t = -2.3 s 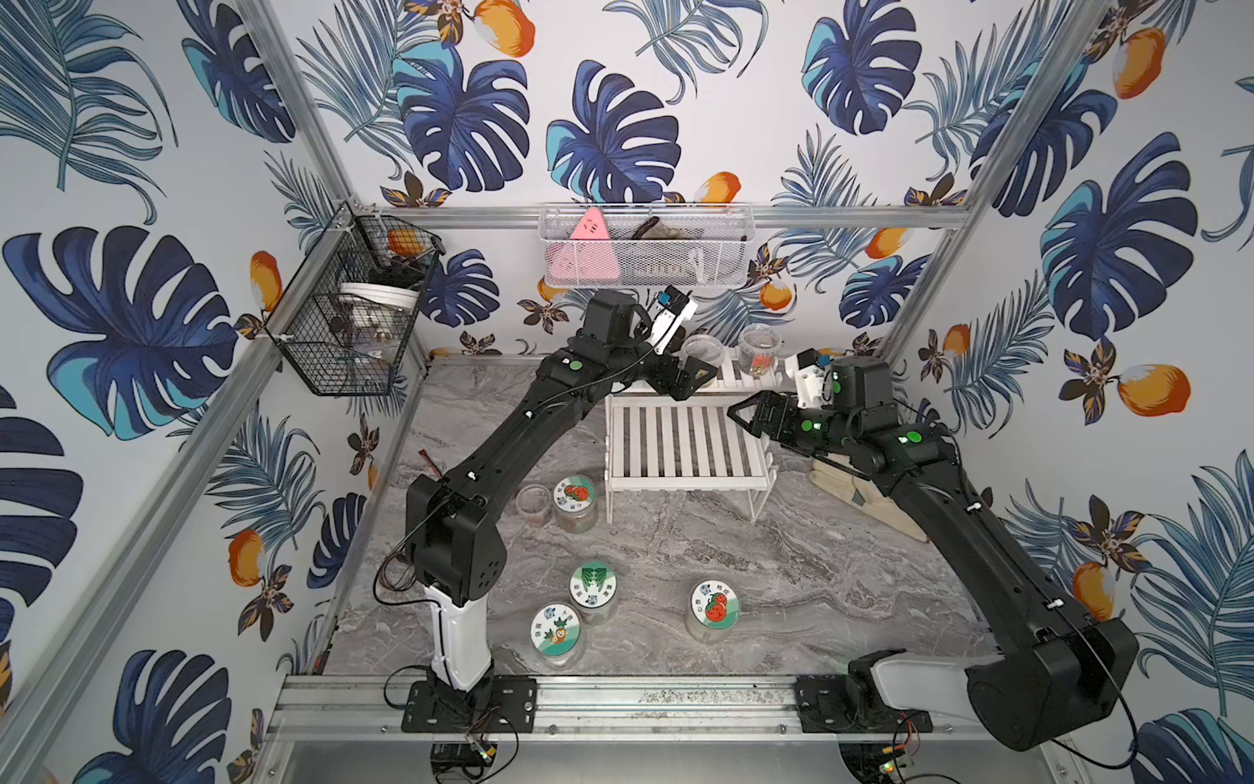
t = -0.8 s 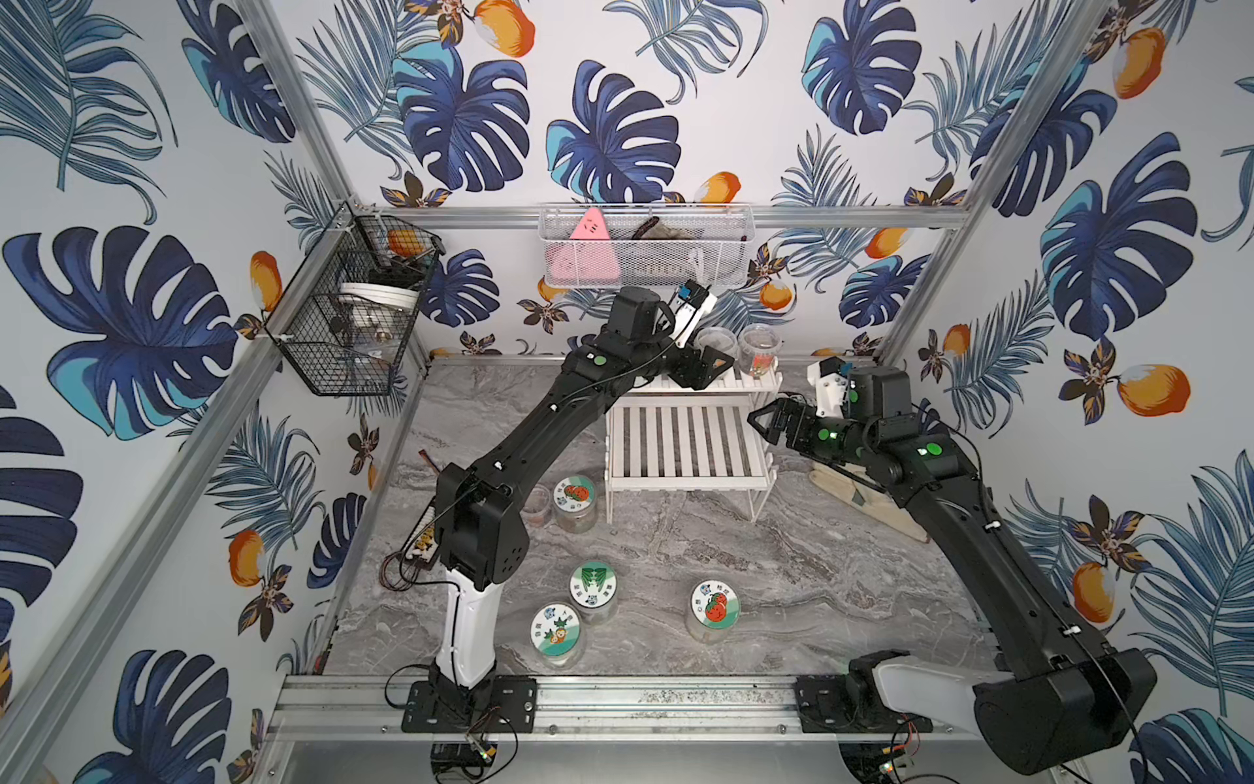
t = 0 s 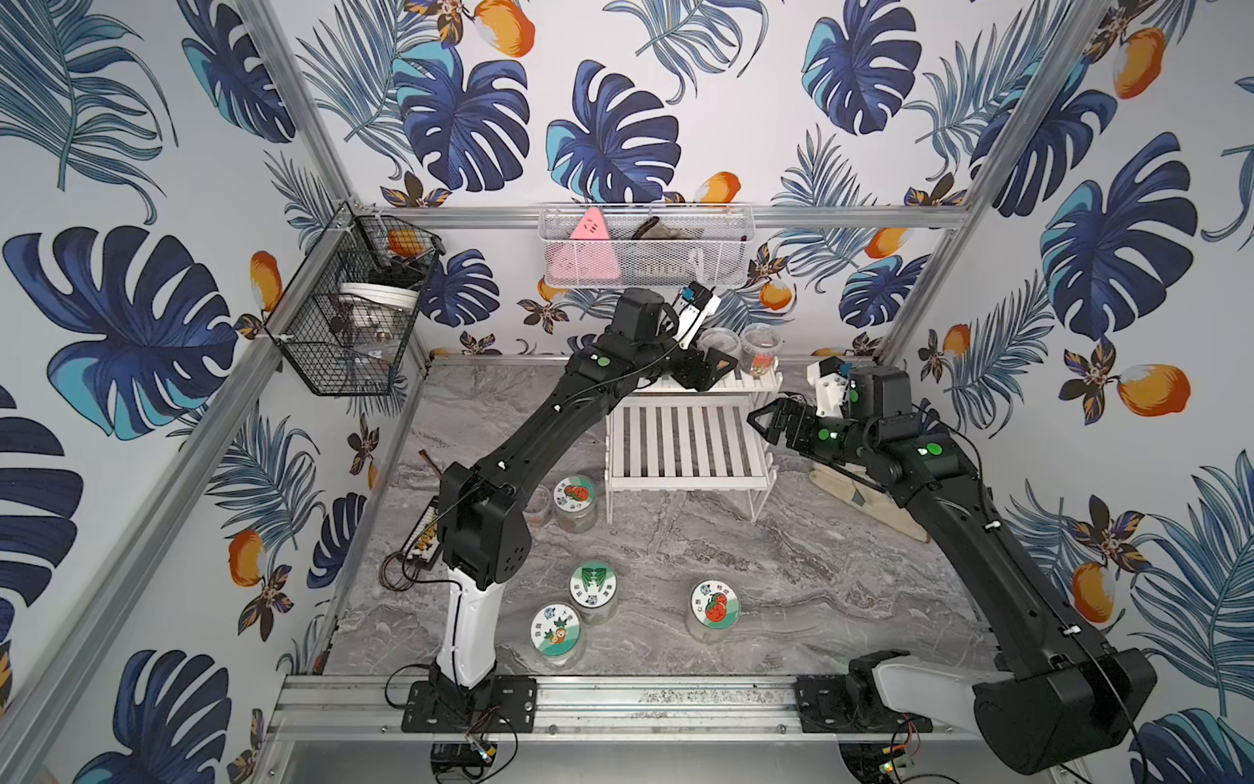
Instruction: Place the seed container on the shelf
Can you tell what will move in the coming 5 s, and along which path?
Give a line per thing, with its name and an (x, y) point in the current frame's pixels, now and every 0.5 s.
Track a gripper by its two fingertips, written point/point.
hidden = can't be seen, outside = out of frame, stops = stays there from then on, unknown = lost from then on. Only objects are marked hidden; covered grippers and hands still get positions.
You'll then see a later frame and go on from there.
robot's left gripper: (709, 343)/(736, 363) (704, 344)/(733, 364) (701, 342)/(734, 365) (673, 352)/(712, 382) (594, 425)/(640, 445) (534, 454)/(590, 458) (506, 471)/(564, 464) (497, 519)/(547, 497) (505, 508)/(546, 484) (509, 508)/(548, 484) (505, 518)/(542, 496)
robot's right gripper: (749, 417)/(787, 434) (750, 417)/(787, 434) (749, 418)/(786, 434) (749, 431)/(783, 443) (725, 479)/(750, 477) (675, 513)/(707, 498) (679, 507)/(715, 495) (645, 531)/(685, 516) (635, 533)/(676, 516) stops

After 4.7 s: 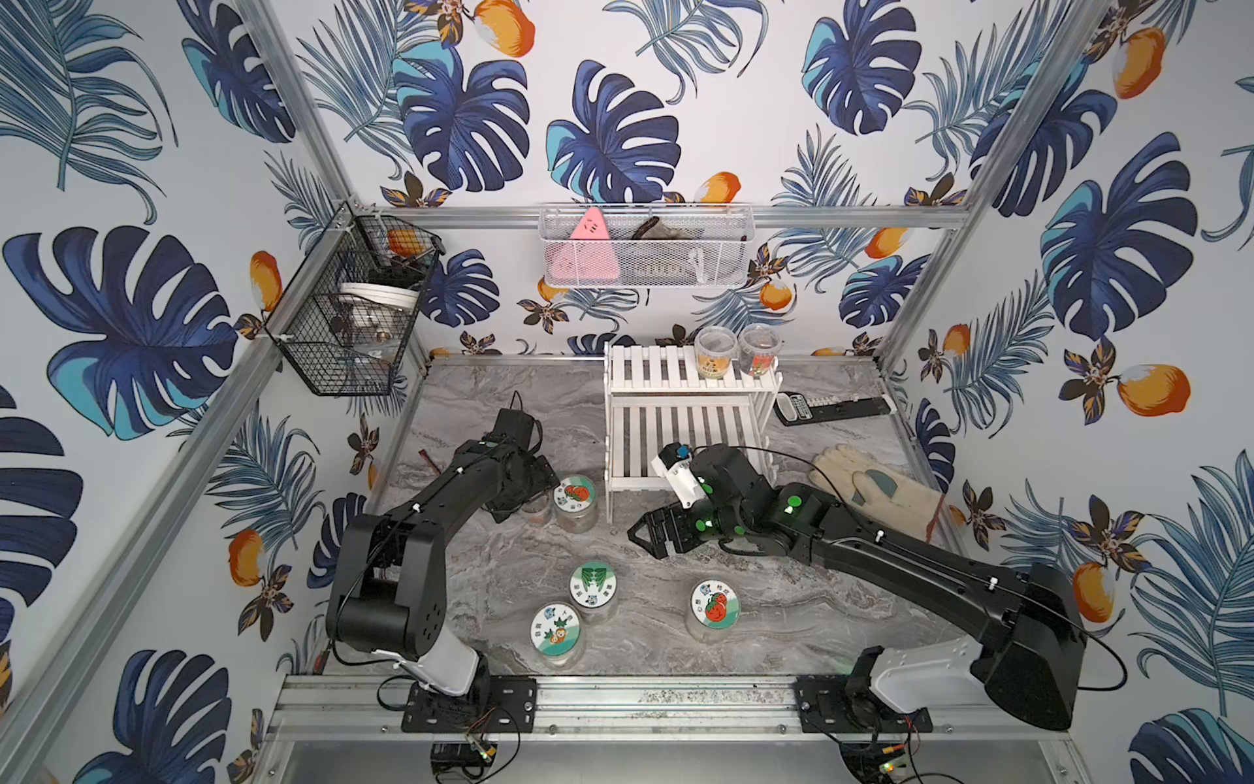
robot's left gripper: (511, 508)/(549, 485) (498, 527)/(535, 504) (488, 536)/(531, 511) (488, 540)/(535, 518) (488, 546)/(534, 524) (489, 542)/(533, 522) (492, 535)/(534, 518) (493, 530)/(531, 515) (495, 513)/(535, 499) (510, 434)/(556, 429) (591, 392)/(637, 399)
robot's right gripper: (630, 536)/(669, 518) (628, 538)/(668, 520) (623, 539)/(662, 521) (619, 546)/(656, 526) (582, 555)/(623, 528) (579, 553)/(620, 527) (579, 553)/(619, 528) (585, 547)/(627, 522) (609, 512)/(653, 489) (660, 467)/(701, 459) (693, 455)/(737, 448)

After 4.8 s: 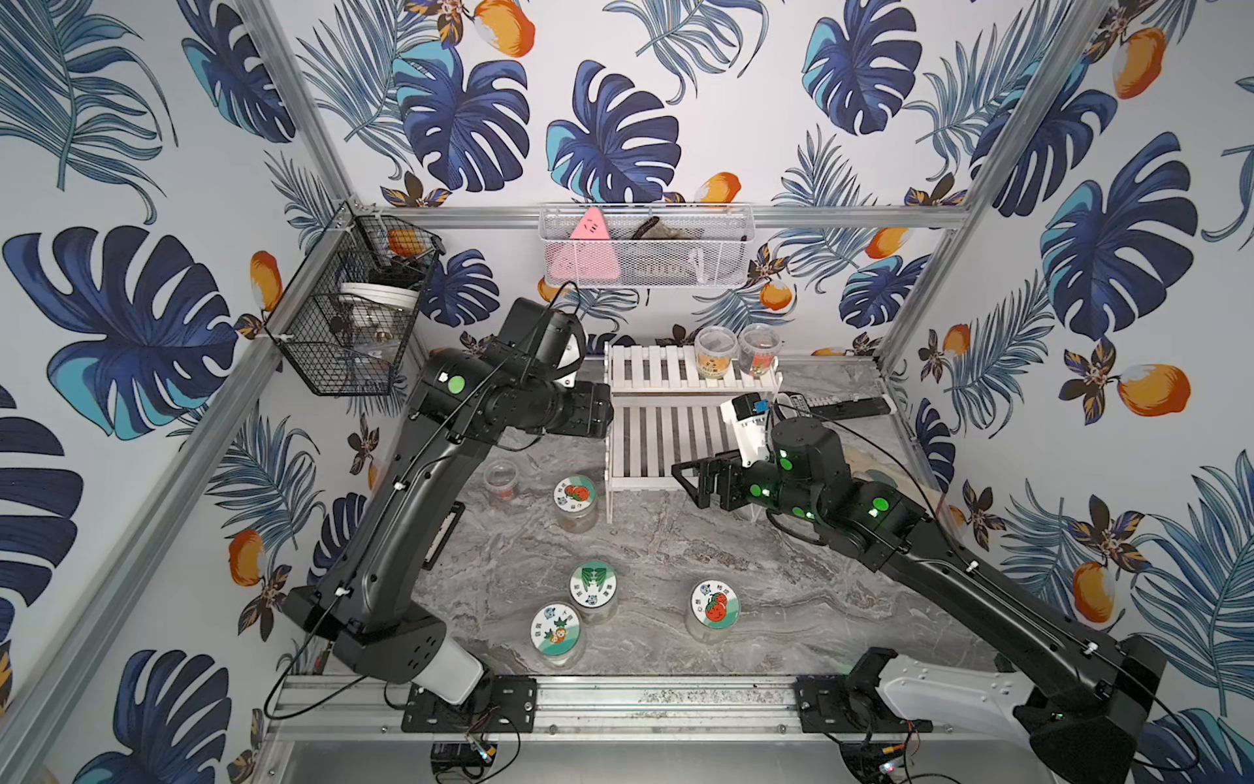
robot's left gripper: (566, 410)/(611, 414) (608, 385)/(653, 393) (630, 372)/(674, 378) (636, 365)/(679, 370) (638, 356)/(680, 360) (638, 351)/(679, 354) (637, 349)/(683, 352) (624, 345)/(676, 347) (617, 350)/(672, 355) (605, 353)/(659, 364) (628, 337)/(667, 363)
robot's right gripper: (674, 468)/(716, 458) (700, 460)/(744, 455) (694, 442)/(740, 433) (701, 438)/(747, 430) (704, 436)/(751, 429) (708, 427)/(757, 420) (702, 428)/(751, 422) (698, 431)/(745, 426) (690, 432)/(735, 426) stops

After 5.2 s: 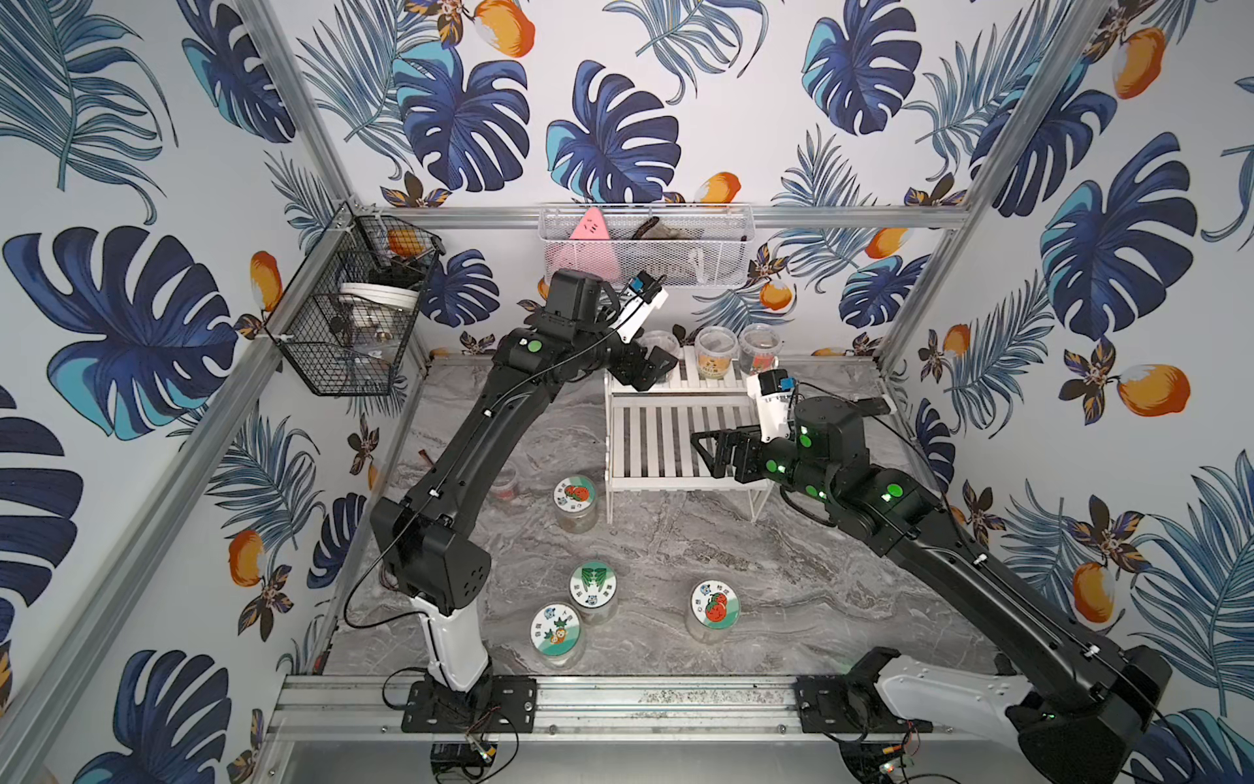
robot's right gripper: (693, 438)/(736, 431) (692, 444)/(734, 437) (681, 440)/(722, 431) (684, 443)/(725, 434) (685, 441)/(727, 433) (691, 449)/(733, 443) (693, 451)/(736, 446) (697, 454)/(741, 449) (719, 457)/(768, 454) (716, 459)/(764, 456) (707, 452)/(753, 447)

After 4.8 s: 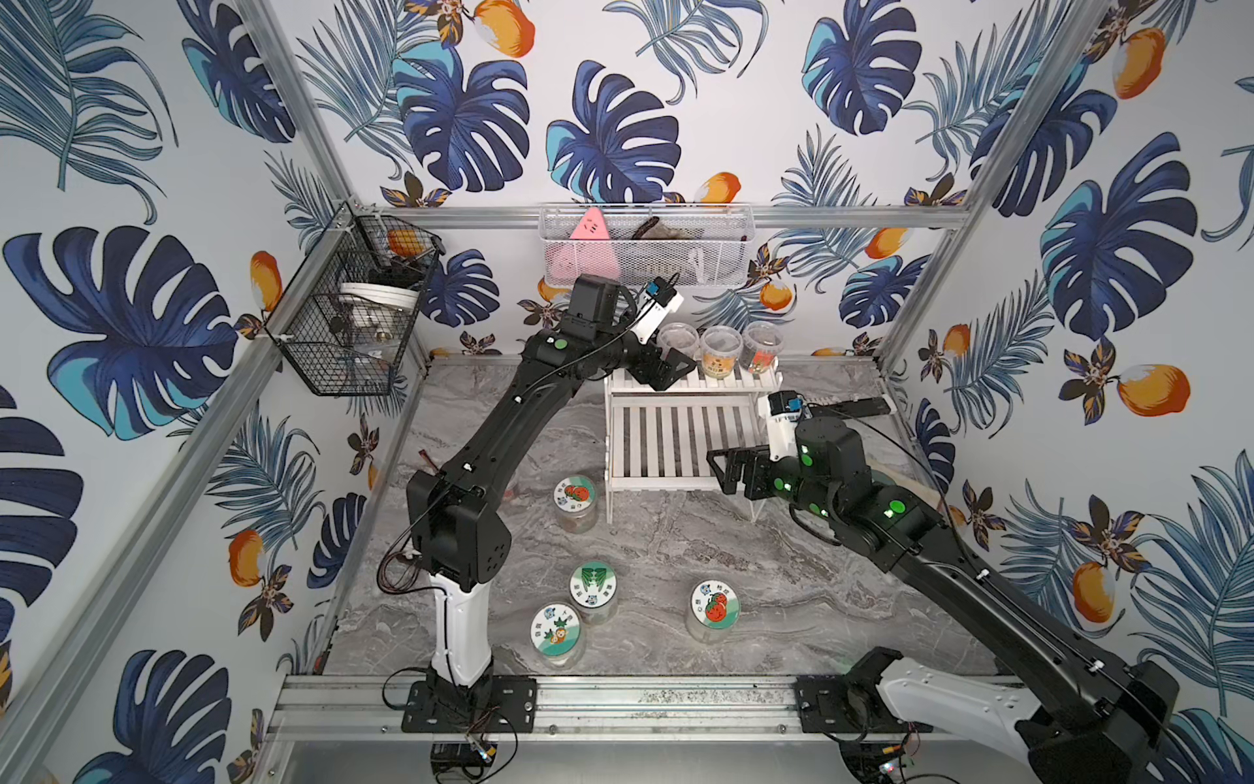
robot's left gripper: (664, 337)/(694, 365) (662, 341)/(687, 363) (659, 348)/(684, 370) (657, 345)/(683, 368) (639, 347)/(672, 376) (630, 343)/(670, 366) (629, 338)/(675, 348) (631, 338)/(677, 344) (631, 338)/(678, 345) (634, 340)/(678, 345) (647, 346)/(693, 357)
robot's right gripper: (709, 455)/(755, 450) (708, 452)/(754, 447) (709, 453)/(755, 448) (710, 454)/(756, 449) (727, 457)/(775, 452) (787, 384)/(832, 395) (744, 328)/(771, 339) (717, 327)/(748, 337) (707, 334)/(740, 342) (710, 331)/(746, 339) (714, 347)/(749, 354)

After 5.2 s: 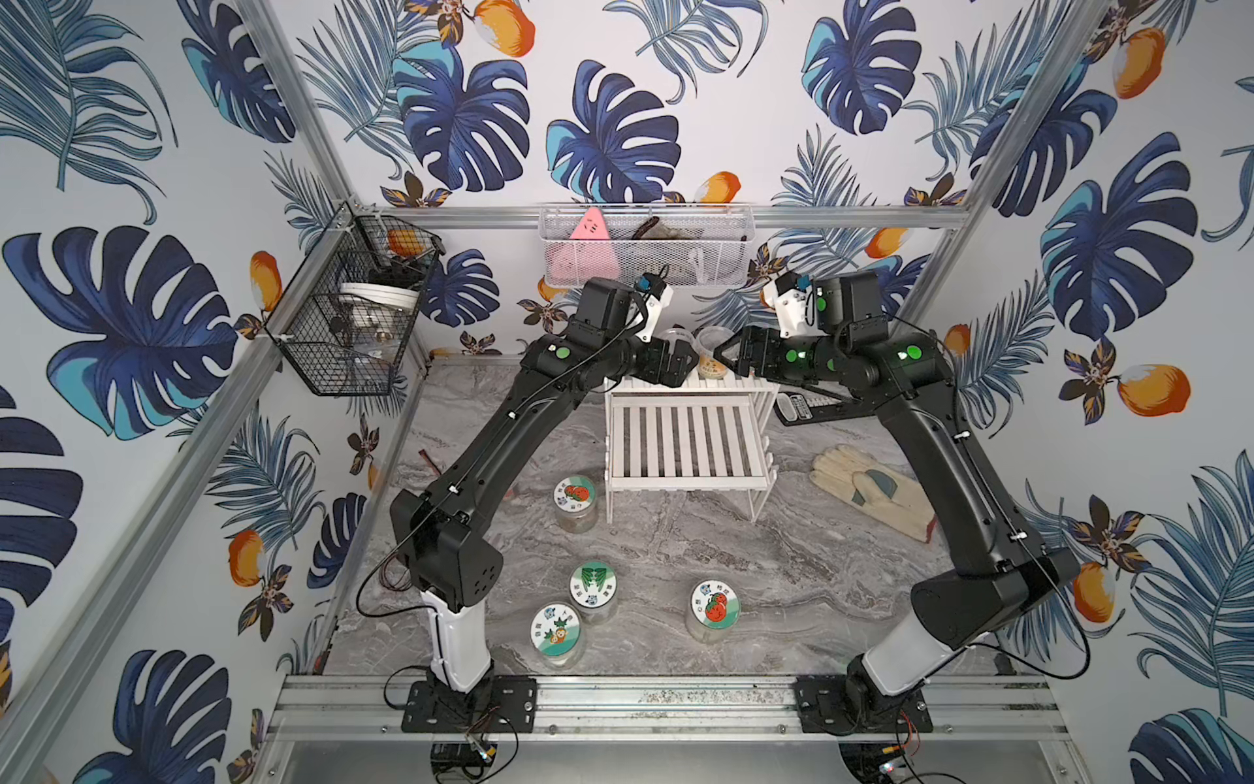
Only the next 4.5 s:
robot's left gripper: (652, 345)/(697, 359) (655, 343)/(695, 359) (656, 342)/(691, 356) (654, 339)/(690, 355) (653, 340)/(689, 357) (644, 340)/(688, 360) (555, 408)/(604, 420) (457, 476)/(508, 460) (473, 474)/(520, 459) (481, 480)/(526, 466)
robot's right gripper: (714, 354)/(749, 361) (714, 361)/(748, 368) (713, 363)/(748, 370) (713, 362)/(747, 369) (713, 362)/(748, 369) (718, 365)/(754, 372) (659, 470)/(690, 461) (597, 527)/(632, 501) (587, 530)/(624, 506) (566, 534)/(607, 508)

